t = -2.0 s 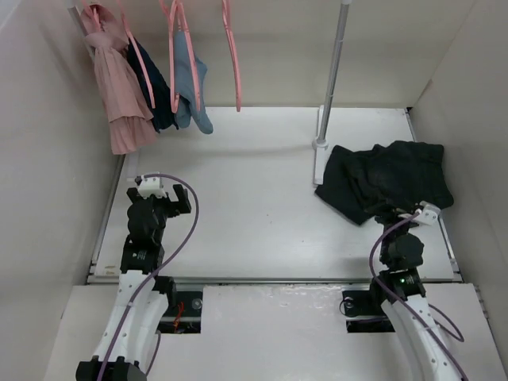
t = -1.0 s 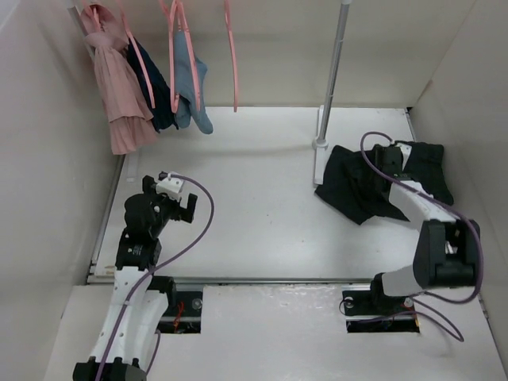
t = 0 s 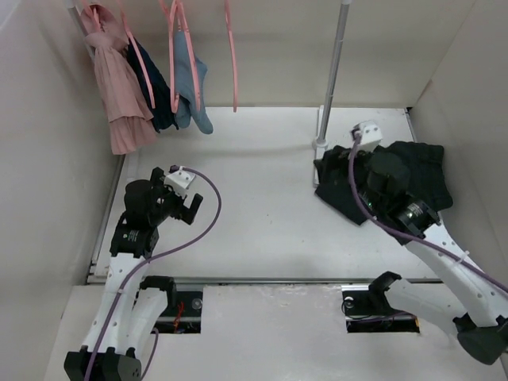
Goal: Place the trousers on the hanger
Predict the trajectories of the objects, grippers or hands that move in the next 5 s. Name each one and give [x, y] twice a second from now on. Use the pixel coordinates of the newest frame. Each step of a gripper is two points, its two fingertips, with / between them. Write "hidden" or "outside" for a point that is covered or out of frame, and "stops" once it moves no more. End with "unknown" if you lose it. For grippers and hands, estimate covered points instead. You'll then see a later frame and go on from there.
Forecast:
black trousers: [384, 181] [383, 183] [281, 166] [271, 180] [279, 192] [277, 186] [275, 180] [284, 185] [289, 187] [291, 184] [299, 174]
robot's left gripper: [174, 183]/[199, 201] [173, 182]/[200, 200] [173, 183]/[200, 199] [172, 180]/[200, 194] [191, 185]/[210, 205] [232, 198]/[245, 216] [238, 204]/[252, 220] [265, 185]/[279, 206] [281, 199]/[282, 200] [266, 204]/[266, 205] [204, 169]/[205, 170]
robot's right gripper: [315, 159]/[343, 151] [366, 162]/[388, 170] [288, 160]/[290, 159] [317, 157]/[339, 160] [292, 187]/[317, 182] [267, 228]/[288, 216] [297, 195]/[299, 194] [311, 178]/[313, 178] [294, 194]/[297, 193] [307, 188]/[308, 188] [409, 113]/[411, 114]

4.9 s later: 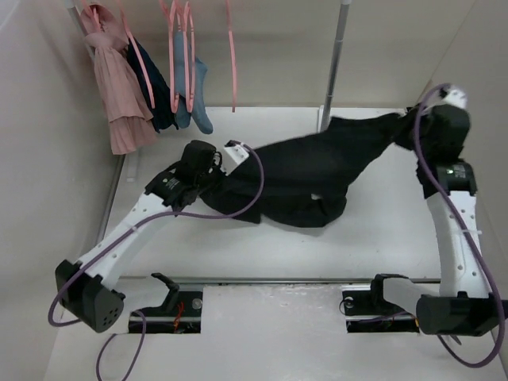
black trousers: [302, 174] [292, 175] [296, 185] [299, 195] [300, 197] [298, 183] [286, 168] [291, 194] [290, 200] [287, 201] [284, 201]
robot's left gripper: [213, 175]/[214, 176] [188, 175]/[193, 184] [192, 214]/[198, 234] [219, 184]/[226, 205] [230, 211]/[230, 225] [212, 195]/[212, 196] [158, 187]/[159, 188] [164, 228]/[171, 248] [155, 213]/[167, 229] [154, 216]/[167, 226] [159, 231]/[160, 231]
robot's right gripper: [391, 123]/[393, 124] [418, 134]/[420, 135] [438, 155]/[440, 157] [417, 156]/[419, 157] [412, 158]/[413, 159] [409, 149]/[410, 150] [409, 116]/[411, 116] [414, 177]/[415, 178] [416, 167]/[417, 168] [401, 158]/[402, 159] [399, 160]/[400, 161]

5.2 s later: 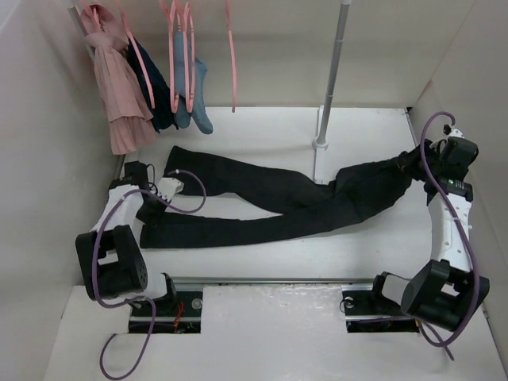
black trousers: [284, 201] [277, 182] [280, 193] [287, 202] [287, 213] [287, 213] [287, 213] [285, 213] [279, 217] [276, 214] [275, 215]
robot's left gripper: [156, 225]/[156, 225] [123, 183]/[124, 184] [129, 216]/[130, 217] [128, 237]/[129, 238] [118, 252]/[124, 258] [137, 207]/[146, 213] [156, 185]/[165, 195] [155, 190]/[156, 191] [128, 219]/[135, 228] [135, 176]/[146, 180] [147, 175]/[159, 178]
robot's right gripper: [396, 158]/[398, 159] [382, 96]/[383, 96] [406, 202]/[406, 204] [414, 219]/[412, 227] [439, 190]/[446, 218] [393, 151]/[417, 166] [391, 151]/[414, 163] [389, 167]/[402, 174] [396, 170]/[396, 170] [385, 155]/[385, 155] [373, 154]/[397, 158]

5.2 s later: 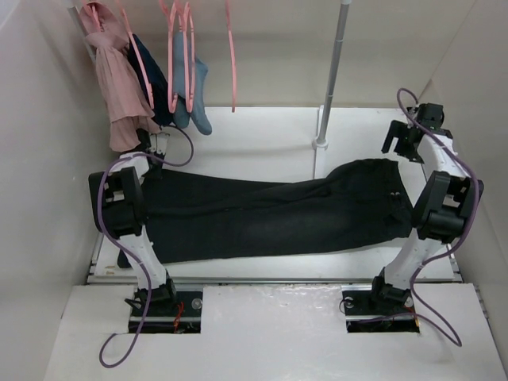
black trousers: [275, 215] [273, 214] [275, 208] [271, 207] [263, 216] [265, 221] [271, 222] [275, 223] [277, 223] [274, 214] [270, 207]
robot's left gripper: [155, 176]/[156, 176] [151, 171]/[152, 172] [133, 152]/[134, 153] [107, 153]/[108, 153] [117, 186]/[119, 186] [126, 216]/[127, 216] [117, 216]/[118, 217] [110, 256]/[126, 263] [133, 235]/[147, 243] [133, 217]/[141, 221] [126, 205]/[140, 210]
robot's right gripper: [385, 151]/[409, 159] [384, 160]/[403, 166] [401, 163]/[401, 163] [432, 167]/[432, 167] [431, 188]/[431, 188] [420, 205]/[420, 205] [440, 187]/[440, 187] [440, 194]/[441, 222] [392, 189]/[394, 190] [369, 192]/[369, 192] [370, 172]/[381, 185]

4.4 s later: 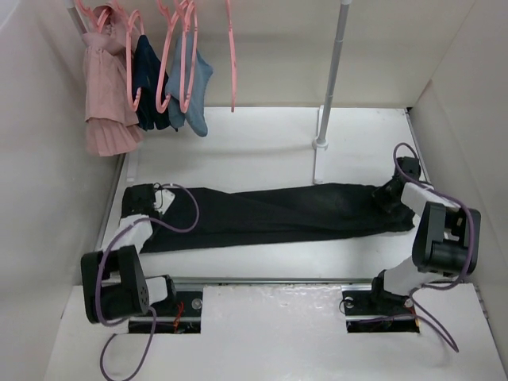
black trousers: [275, 216] [271, 209] [267, 202] [264, 202] [261, 202] [259, 202] [259, 202] [263, 205] [265, 209] [255, 207] [250, 203]
robot's left gripper: [132, 227]/[142, 232] [132, 196]/[142, 200] [120, 210]/[142, 211] [114, 215]/[135, 211] [129, 215]/[130, 215] [116, 193]/[117, 194] [117, 200]/[118, 200] [112, 201]/[113, 202] [119, 257]/[120, 258] [96, 190]/[97, 190] [103, 202]/[104, 202]
robot's right gripper: [373, 203]/[373, 203] [366, 174]/[371, 179] [381, 166]/[398, 187] [370, 189]/[387, 209] [370, 201]/[372, 204] [370, 190]/[385, 205] [377, 184]/[392, 198] [386, 192]/[386, 192] [394, 200]/[394, 200] [391, 182]/[391, 182] [386, 181]/[386, 181]

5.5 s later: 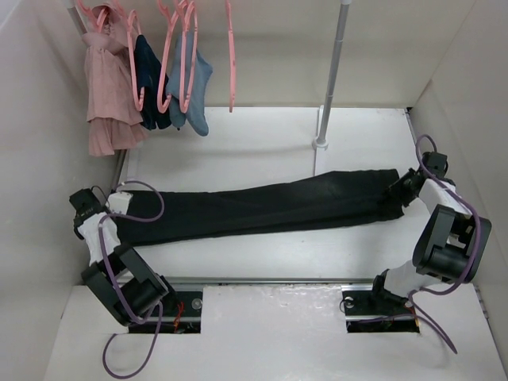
robot's left gripper: [109, 243]/[110, 243] [86, 233]/[99, 236] [118, 234]/[130, 236] [107, 242]/[118, 244] [108, 238]/[118, 239] [113, 230]/[124, 231] [114, 232]/[125, 233] [112, 228]/[124, 229] stops
robot's right gripper: [385, 194]/[388, 197] [394, 175]/[412, 195] [310, 188]/[310, 188] [294, 188]/[294, 188] [308, 167]/[328, 179] [380, 190]/[392, 213] [380, 196]/[385, 207] [377, 190]/[388, 213] [379, 205]/[391, 228] [374, 217]/[386, 241] [376, 216]/[376, 216]

